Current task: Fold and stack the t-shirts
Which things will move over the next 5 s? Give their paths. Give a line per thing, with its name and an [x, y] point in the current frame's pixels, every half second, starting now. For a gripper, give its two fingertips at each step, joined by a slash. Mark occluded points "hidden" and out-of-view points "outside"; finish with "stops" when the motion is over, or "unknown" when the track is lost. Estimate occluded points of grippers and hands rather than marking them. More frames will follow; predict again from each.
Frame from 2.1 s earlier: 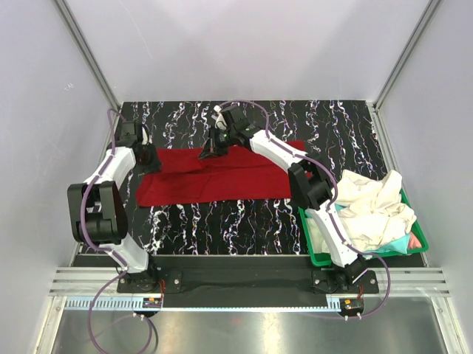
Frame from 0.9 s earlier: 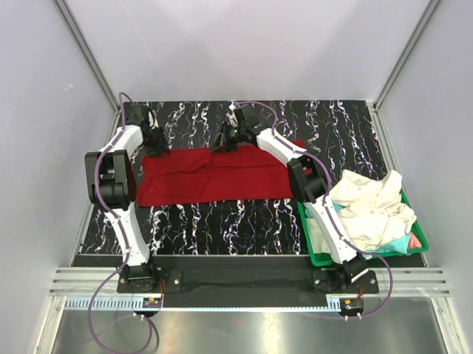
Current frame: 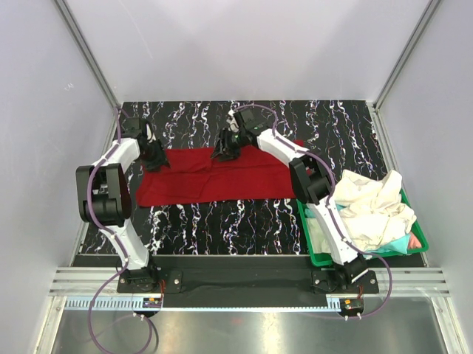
robot's left gripper: [161, 170]/[169, 166] [158, 168]/[168, 164] [160, 168]/[168, 165] [163, 168]/[166, 166] [164, 166]/[164, 166] [163, 167]/[163, 167] [158, 168]/[165, 166] [179, 158]/[186, 154] [176, 168]/[186, 161] [161, 160]/[178, 143] [169, 173]/[179, 154]
robot's right gripper: [212, 158]/[218, 161] [205, 166]/[211, 168] [206, 167]/[211, 169] [207, 168]/[212, 170] [209, 167]/[209, 167] [213, 172]/[213, 172] [215, 177]/[219, 178] [240, 150]/[252, 152] [274, 157]/[286, 159] [274, 158]/[289, 161] [276, 165]/[293, 168]

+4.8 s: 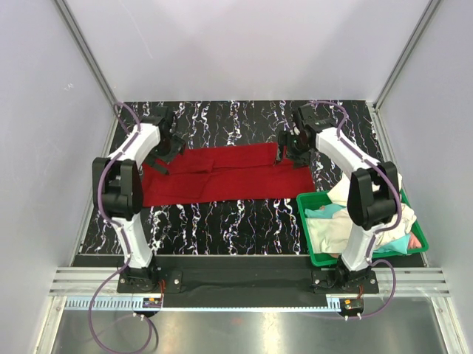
red t-shirt: [224, 175] [224, 174] [221, 167] [218, 160] [218, 159] [224, 165] [211, 179] [211, 179] [211, 179] [210, 182] [209, 184]
robot's left gripper: [168, 173]/[180, 155] [170, 186]/[176, 168] [163, 178]/[169, 161] [158, 142]/[173, 128] [149, 126]/[166, 112] [165, 153]/[188, 143] [149, 168]/[173, 155] [160, 175]/[182, 162] [160, 184]/[179, 168] [178, 182]/[196, 167] [182, 168]/[198, 155]
robot's right gripper: [276, 164]/[292, 167] [277, 166]/[293, 168] [273, 162]/[289, 164] [267, 152]/[283, 154] [266, 155]/[282, 155] [261, 173]/[281, 174] [233, 210]/[254, 208] [241, 188]/[262, 178] [232, 197]/[239, 193] [224, 207]/[239, 204] [254, 174]/[273, 174]

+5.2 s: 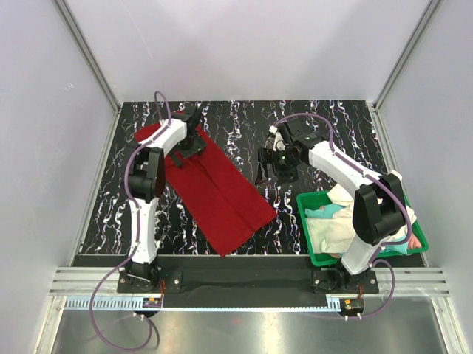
red t-shirt: [209, 184] [221, 182] [233, 181] [239, 182] [239, 182] [239, 181] [236, 178] [236, 178] [236, 178] [233, 178] [231, 178]
robot's left gripper: [180, 167]/[197, 155] [183, 148]/[203, 145] [220, 151]/[239, 154] [196, 139]/[217, 135] [172, 185]/[195, 176] [165, 209]/[188, 198] [186, 226]/[201, 217] [212, 239]/[221, 234] [222, 245]/[222, 244] [202, 242]/[202, 242] [200, 247]/[210, 241]
robot's right gripper: [257, 184]/[277, 184] [256, 186]/[276, 187] [255, 186]/[275, 188] [251, 189]/[272, 192] [233, 168]/[253, 168] [226, 159]/[245, 163] [227, 156]/[248, 159] [262, 175]/[282, 176] [263, 189]/[282, 190] [265, 220]/[278, 221] [267, 239]/[278, 241]

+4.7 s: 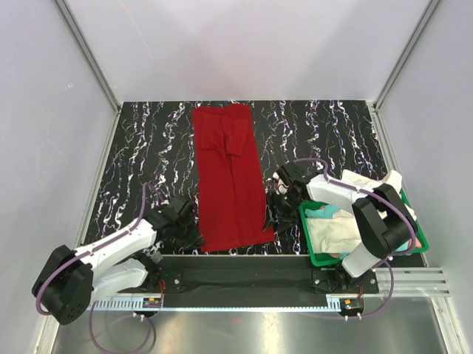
red t-shirt: [231, 178] [231, 178] [230, 177] [230, 169] [229, 161] [229, 157] stops
robot's left gripper: [200, 245]/[204, 243] [202, 246]/[210, 241] [207, 246]/[207, 246] [208, 248]/[208, 248] [211, 187]/[211, 187] [206, 170]/[206, 170] [202, 165]/[202, 165] [203, 162]/[203, 161] [187, 154]/[196, 148] [215, 171]/[220, 169] [197, 149]/[210, 148]
robot's right gripper: [265, 229]/[277, 230] [265, 237]/[277, 240] [269, 237]/[271, 238] [268, 241]/[268, 241] [254, 188]/[254, 188] [254, 165]/[254, 165] [255, 160]/[255, 160] [255, 159]/[255, 159] [259, 147]/[268, 152] [244, 159]/[251, 163] [249, 147]/[261, 149]

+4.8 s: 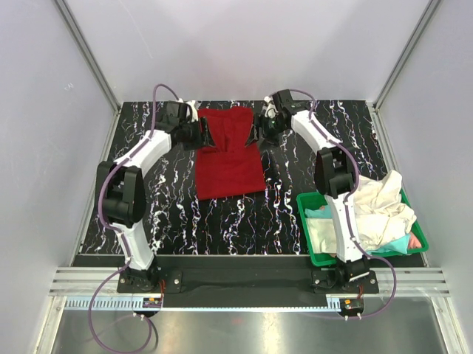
robot's left gripper: [202, 147]/[214, 145] [194, 161]/[206, 161] [196, 157]/[206, 157] [200, 154]/[200, 154] [194, 145]/[194, 145] [194, 145]/[194, 145] [190, 142]/[199, 140] [197, 154]/[201, 153] [213, 184]/[214, 183] [209, 189]/[209, 189] [208, 189]/[209, 189]
robot's right gripper: [247, 146]/[258, 150] [253, 153]/[261, 154] [253, 150]/[258, 151] [254, 149]/[254, 149] [259, 152]/[259, 152] [256, 139]/[256, 139] [257, 140]/[260, 142] [264, 151]/[274, 154] [226, 181]/[226, 181] [230, 191]/[230, 191] [255, 190]/[255, 190]

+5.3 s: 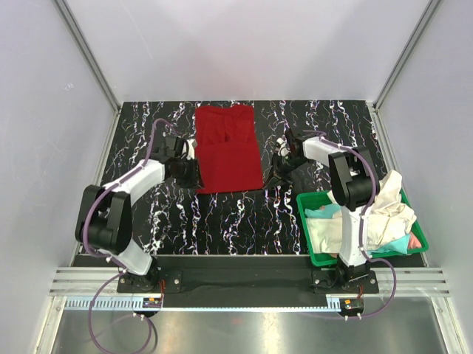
red t-shirt: [228, 150] [227, 150] [227, 150] [227, 150] [227, 150] [227, 150] [227, 150] [227, 150] [227, 150] [227, 155] [228, 167]
robot's left gripper: [199, 187]/[203, 186] [196, 193]/[198, 192] [186, 193]/[195, 191] [182, 202]/[191, 196] [189, 198]/[196, 189] [192, 195]/[197, 187] [195, 195]/[200, 188] [199, 193]/[200, 192] [200, 192]/[200, 191] [200, 192]/[201, 192] [202, 218]/[202, 218]
robot's right gripper: [265, 188]/[265, 188] [251, 176]/[252, 176] [267, 190]/[271, 192] [264, 192]/[275, 199] [262, 186]/[273, 195] [259, 180]/[268, 190] [259, 178]/[268, 188] [260, 178]/[267, 187] [258, 179]/[265, 188] [262, 184]/[262, 184] [266, 212]/[266, 212]

